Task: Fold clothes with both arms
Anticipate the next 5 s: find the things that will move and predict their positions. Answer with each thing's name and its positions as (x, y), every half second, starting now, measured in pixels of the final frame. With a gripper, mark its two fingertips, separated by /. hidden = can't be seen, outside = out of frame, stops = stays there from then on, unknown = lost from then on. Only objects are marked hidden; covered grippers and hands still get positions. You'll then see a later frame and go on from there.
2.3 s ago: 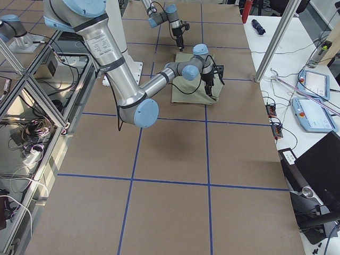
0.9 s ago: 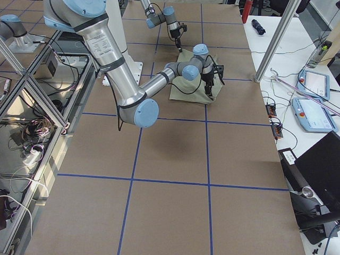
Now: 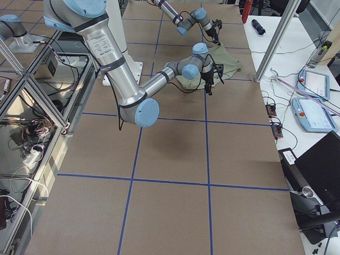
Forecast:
olive green shirt: (210, 68) (215, 66) (219, 64) (219, 64) (219, 64) (219, 64) (219, 64) (212, 67) (206, 71) (200, 74) (200, 74)
robot's left gripper: (219, 45)/(219, 46) (231, 39)/(231, 41) (226, 38)/(224, 43) (223, 39)/(221, 45) (223, 40)/(220, 45) (222, 40)/(219, 46) (222, 40)/(219, 46) (220, 42)/(217, 47) stops
robot's right gripper: (212, 85)/(211, 95) (212, 83)/(210, 93) (214, 74)/(210, 83) (212, 74)/(209, 81) (207, 77)/(205, 82) (206, 79)/(204, 83) (204, 81)/(204, 81) (199, 79)/(199, 79) (181, 83)/(181, 83) (176, 83)/(175, 86) (179, 76)/(177, 84)

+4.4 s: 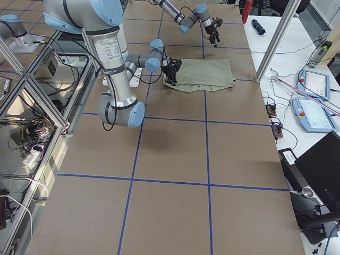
robot's left gripper: (219, 43)/(216, 48) (219, 43)/(216, 48) (219, 43)/(216, 48) (218, 43)/(215, 48) (218, 43)/(215, 48) (218, 43)/(215, 48) (218, 44)/(215, 49) (217, 45)/(214, 50) (216, 45)/(214, 50) (208, 45)/(206, 49) (181, 48)/(180, 50)
robot's right gripper: (176, 83)/(175, 86) (179, 76)/(177, 84) (179, 78)/(179, 83) (177, 80)/(178, 84) (176, 79)/(177, 83) (175, 81)/(176, 84) (177, 82)/(177, 82) (174, 87)/(174, 87) (175, 83)/(175, 88) (178, 74)/(178, 84) (178, 76)/(174, 87)

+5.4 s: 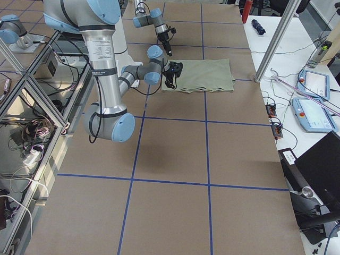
robot's left gripper: (169, 55)/(171, 56) (167, 59)/(169, 60) (164, 60)/(166, 62) stops
robot's right gripper: (178, 76)/(174, 87) (178, 75)/(174, 87) (178, 76)/(174, 87) (178, 75)/(174, 86) (178, 75)/(174, 86) (177, 75)/(173, 86) (172, 75)/(166, 83) (170, 80)/(164, 88) (171, 80)/(165, 88) (170, 81)/(166, 86) (169, 82)/(169, 83)

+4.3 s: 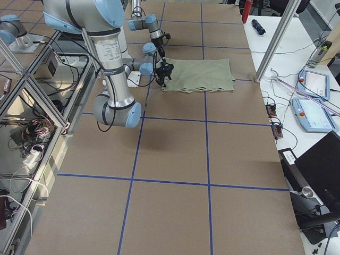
olive green shirt: (198, 75) (194, 75) (189, 75) (185, 74) (181, 75) (183, 75) (184, 75) stops
robot's left gripper: (165, 62)/(165, 63) (165, 63)/(165, 63) (163, 58)/(163, 58) (155, 37)/(155, 37) (164, 44)/(165, 44) (186, 52)/(186, 52) (194, 56)/(194, 56) (196, 58)/(196, 58) (197, 60)/(197, 60) (198, 58)/(198, 60) (201, 50)/(199, 55)
robot's right gripper: (170, 80)/(166, 87) (169, 84)/(168, 84) (168, 75)/(167, 76) (159, 62)/(158, 62) (164, 67)/(164, 67) (178, 74)/(178, 75) (187, 76)/(186, 76) (191, 77)/(191, 77) (194, 79)/(193, 79) (198, 77)/(195, 82) (196, 67)/(192, 76)

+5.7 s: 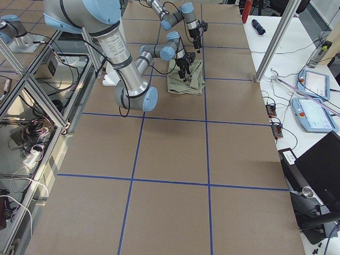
robot's right gripper: (189, 75)/(186, 82) (192, 80)/(190, 86) (203, 85)/(202, 91) (208, 80)/(207, 87) (204, 74)/(202, 81) (200, 75)/(197, 82) (197, 79)/(195, 83) (196, 81)/(196, 81) (198, 83)/(197, 83) (200, 86)/(200, 86) (203, 80)/(202, 85)

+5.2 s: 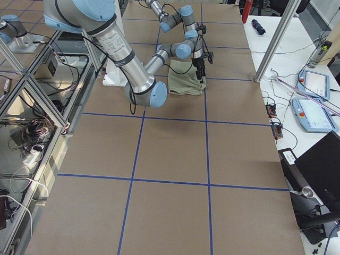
robot's left gripper: (199, 51)/(198, 56) (197, 58)/(197, 62) (195, 62)/(195, 64) (192, 64)/(192, 66) (194, 64)/(194, 64) (198, 60)/(198, 61) (198, 58)/(198, 60) (198, 38)/(195, 43) (201, 10)/(196, 17) outside/(190, 0) outside
robot's right gripper: (204, 78)/(202, 83) (204, 74)/(203, 81) (204, 74)/(202, 82) (204, 74)/(202, 82) (204, 75)/(202, 82) (204, 76)/(202, 83) (203, 76)/(202, 83) (202, 78)/(202, 86) (200, 97)/(204, 107) (185, 135)/(189, 150) (168, 152)/(168, 169)

